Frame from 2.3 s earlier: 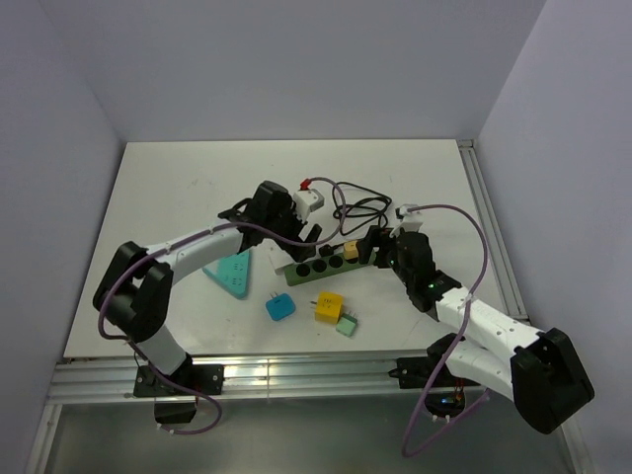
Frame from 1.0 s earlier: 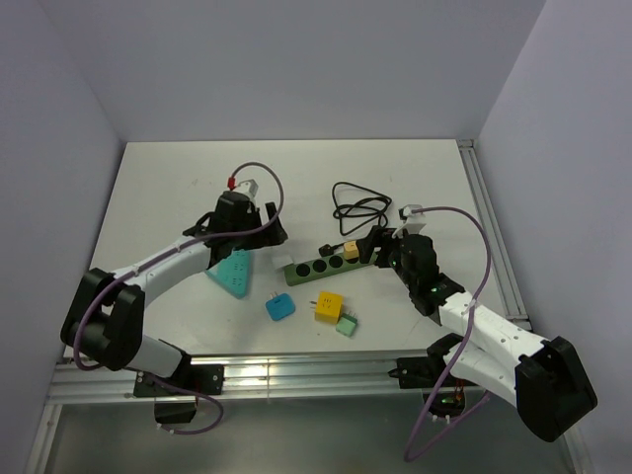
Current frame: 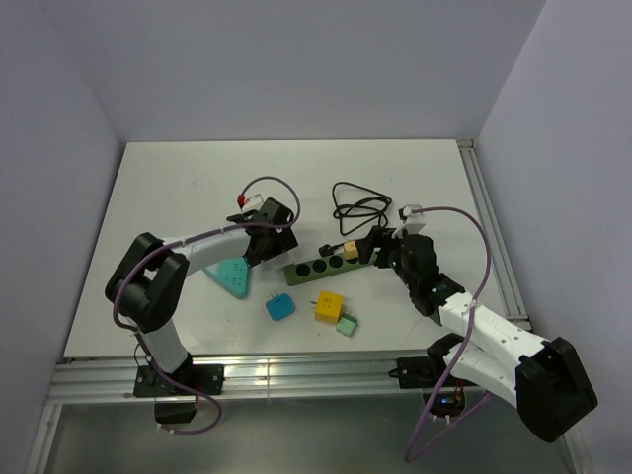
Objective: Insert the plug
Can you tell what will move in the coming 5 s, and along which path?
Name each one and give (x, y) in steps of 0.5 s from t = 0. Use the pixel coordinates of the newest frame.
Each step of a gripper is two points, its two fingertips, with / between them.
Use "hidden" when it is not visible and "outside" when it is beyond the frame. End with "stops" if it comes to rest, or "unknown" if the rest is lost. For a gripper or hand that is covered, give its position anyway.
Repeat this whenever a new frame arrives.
white plug adapter: (281, 259) (279, 257) (279, 252) (287, 244) (293, 240) (296, 244) (309, 243) (325, 245) (319, 250) (312, 247) (311, 244)
robot's left gripper: (261, 260)/(289, 246) (273, 254)/(289, 246) (260, 240)/(275, 230) (277, 237)/(289, 224) (289, 239)/(296, 224) (290, 242)/(296, 226) (287, 248)/(299, 222) (271, 247)/(287, 223) (286, 253)/(301, 228) (298, 250)/(311, 225) (300, 248)/(313, 222)
robot's right gripper: (357, 241)/(382, 240) (358, 241)/(382, 241) (346, 247)/(366, 244) (307, 253)/(325, 248) (289, 250)/(306, 244) (295, 241)/(303, 240) (300, 245)/(309, 242) (321, 252)/(331, 246) (313, 255)/(323, 249) (309, 253)/(319, 247) (308, 248)/(318, 242)

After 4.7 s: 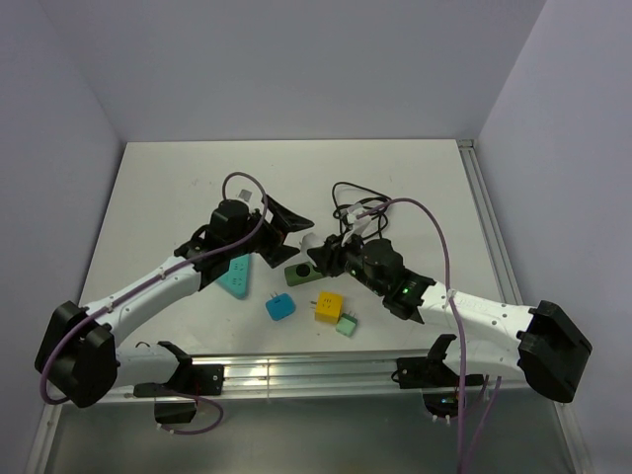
white plug adapter: (311, 245) (311, 243) (311, 244) (311, 246) (303, 234) (292, 219) (288, 206) (289, 195) (286, 186) (272, 186) (251, 188)
robot's left gripper: (298, 249)/(312, 223) (304, 251)/(317, 225) (312, 247)/(320, 232) (312, 247)/(320, 233) (300, 235)/(308, 225) (286, 205)/(293, 206) (301, 211)/(304, 213) (295, 183)/(299, 194) (291, 174)/(296, 189) (282, 172)/(287, 190) (254, 173)/(264, 199)
robot's right gripper: (308, 249)/(318, 244) (308, 247)/(318, 242) (306, 245)/(316, 240) (303, 249)/(319, 240) (310, 253)/(330, 239) (307, 250)/(322, 241) (310, 229)/(315, 232) (314, 202)/(307, 216) (302, 192)/(290, 213) (268, 196)/(257, 216) (266, 210)/(259, 228)

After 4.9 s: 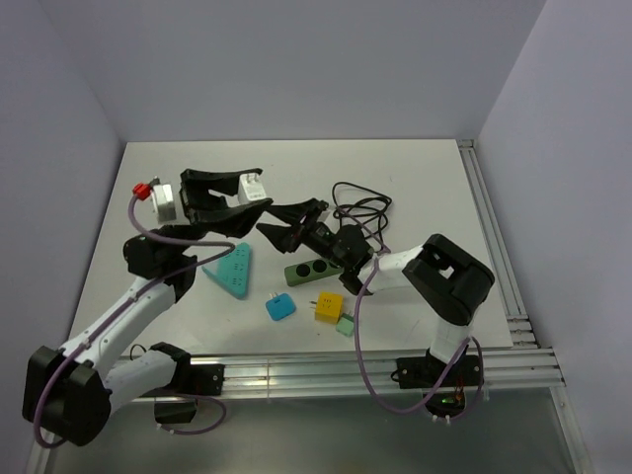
white plug adapter: (252, 189) (244, 183) (239, 177) (243, 175) (244, 181) (247, 189) (247, 193) (250, 198) (254, 201) stops
robot's left gripper: (260, 172)/(270, 197) (238, 171)/(254, 195) (242, 159)/(257, 172) (243, 161)/(255, 160) (245, 172)/(253, 162) (252, 177)/(255, 164) (254, 183)/(256, 168) (255, 192)/(258, 177) (261, 195)/(263, 180) (258, 197)/(261, 181) (263, 201)/(265, 185)
robot's right gripper: (264, 207)/(257, 224) (312, 220)/(301, 239) (305, 219)/(313, 215) (261, 218)/(282, 211) (252, 214)/(276, 204) (241, 208)/(265, 196) (237, 206)/(264, 195) (240, 210)/(265, 198) (241, 203)/(266, 192) (247, 202)/(261, 196) (247, 202)/(263, 196)

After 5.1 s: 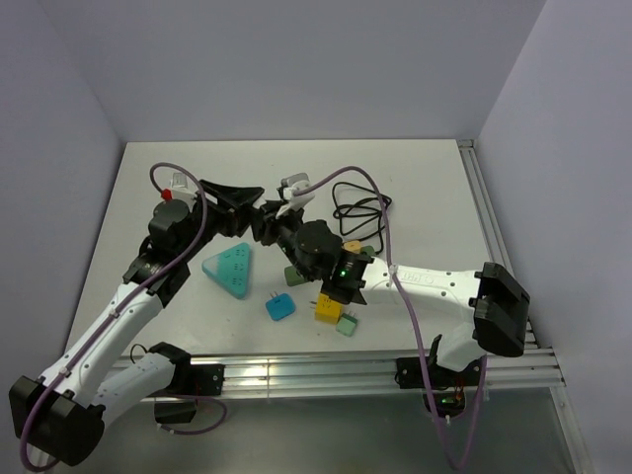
white plug adapter: (256, 207) (288, 227) (327, 228) (331, 241) (333, 239) (357, 228) (362, 225) (367, 224) (368, 220) stops
green power strip with orange plug: (331, 265) (331, 265) (331, 265) (331, 265) (331, 265) (331, 265) (330, 262) (328, 258) (295, 226) (301, 219) (319, 235)
robot's left gripper: (261, 206)/(262, 189) (261, 241)/(265, 217) (248, 234)/(262, 216) (255, 241)/(279, 233) (278, 253)/(306, 260) (288, 252)/(312, 270) (294, 260)/(314, 281) (307, 263)/(315, 273) (289, 247)/(301, 255) (289, 182)/(304, 190) (304, 237)/(316, 247)
robot's right gripper: (247, 205)/(261, 200) (281, 237)/(293, 232) (323, 233)/(336, 230) (325, 233)/(337, 229) (324, 234)/(336, 231) (350, 223)/(362, 222) (351, 227)/(362, 226) (358, 218)/(370, 217) (360, 214)/(372, 214) stops

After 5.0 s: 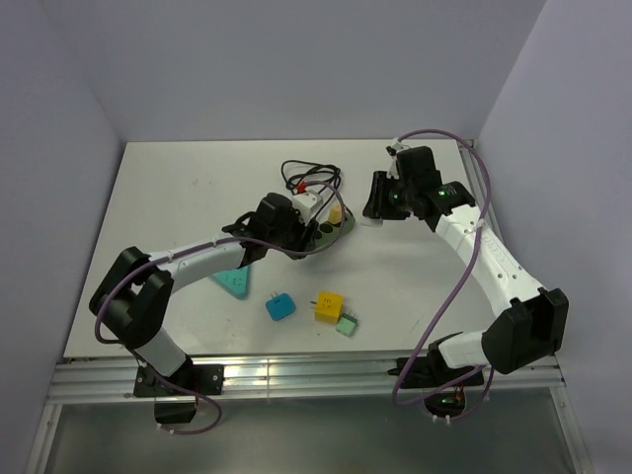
white plug adapter: (372, 218) (359, 224) (346, 230) (342, 234) (341, 240) (340, 243) (339, 245) stops
green power strip with orange plug: (319, 234) (326, 244) (333, 253) (337, 257) stops
robot's left gripper: (303, 237)/(315, 246) (310, 257)/(320, 268) (310, 257)/(317, 269) (311, 260)/(317, 273) (313, 260)/(319, 274) stops
robot's right gripper: (365, 212)/(376, 213) (351, 225)/(362, 224) (338, 229)/(349, 228) (336, 232)/(346, 230) (333, 241)/(343, 238) (334, 243)/(345, 240) (332, 245)/(343, 242) (330, 244)/(340, 240) (330, 243)/(341, 240) (329, 241)/(340, 239) (333, 244)/(344, 242)

